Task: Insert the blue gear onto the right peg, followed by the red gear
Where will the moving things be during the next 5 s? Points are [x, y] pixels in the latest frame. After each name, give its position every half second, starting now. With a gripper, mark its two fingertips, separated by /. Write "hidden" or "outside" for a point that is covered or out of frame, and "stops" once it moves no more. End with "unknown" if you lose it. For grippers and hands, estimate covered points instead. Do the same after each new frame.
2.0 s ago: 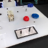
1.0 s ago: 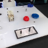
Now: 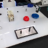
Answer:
blue gear: [35, 16] [35, 16] [35, 16] [35, 16] [35, 16] [36, 16] [36, 16] [37, 15] [38, 13] [38, 13] [36, 16]
robot gripper with green pads: [38, 12]/[47, 11] [35, 17]/[45, 15] [34, 17]/[44, 16] [33, 17]/[43, 16] [32, 17]/[42, 16] [32, 17]/[41, 16] [33, 17]/[40, 16] [34, 17]/[40, 15] [35, 14]/[42, 13] [34, 14]/[42, 13] [32, 17]/[41, 16]

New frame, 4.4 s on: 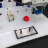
blue gear: [38, 12] [37, 15] [35, 18] [33, 22] [31, 26] [30, 27] [30, 27] [30, 27] [30, 27] [31, 27] [31, 26]
robot gripper with green pads: [34, 13]/[42, 12] [32, 17]/[41, 15] [31, 20]/[40, 18] [29, 24]/[38, 22] [26, 28]/[36, 26] [26, 29]/[35, 27] [26, 29]/[35, 27] [26, 29]/[35, 27] [26, 29]/[35, 27] [26, 29]/[36, 27] [26, 28]/[36, 26]

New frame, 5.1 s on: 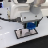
blue gear: [31, 26] [31, 26] [31, 27] [31, 26] [31, 27] [31, 28] [30, 28] [30, 30] [30, 31] [30, 31] [29, 31]
robot gripper with green pads: [26, 28]/[36, 26] [26, 28]/[36, 27] [26, 29]/[36, 27] [26, 29]/[36, 27] [26, 29]/[36, 27] [26, 30]/[35, 28] [26, 31]/[35, 29] [26, 32]/[35, 30] [25, 33]/[35, 31] [25, 29]/[37, 27] [24, 26]/[38, 23]

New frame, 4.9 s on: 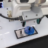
red gear: hidden hidden hidden [26, 19] [26, 19] [26, 19] [27, 17] [28, 16] [29, 17] [30, 19] [32, 23]
robot gripper with green pads: [25, 26]/[38, 24] [23, 24]/[36, 22] [22, 22]/[34, 20] [21, 20]/[32, 18] [21, 21]/[31, 19] [23, 20]/[29, 19] [24, 19]/[30, 17] [25, 17]/[31, 16] [26, 19]/[32, 17] [27, 21]/[34, 20] [28, 25]/[35, 23]

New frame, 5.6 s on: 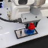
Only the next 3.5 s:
red gear: [31, 26] [31, 26] [30, 26] [30, 26] [31, 26] [31, 26] [30, 28] [30, 29]
robot gripper with green pads: [28, 28]/[35, 27] [27, 28]/[34, 27] [26, 28]/[33, 27] [27, 28]/[34, 27] [27, 28]/[34, 26] [27, 28]/[34, 27] [27, 30]/[34, 28] [27, 31]/[34, 29]

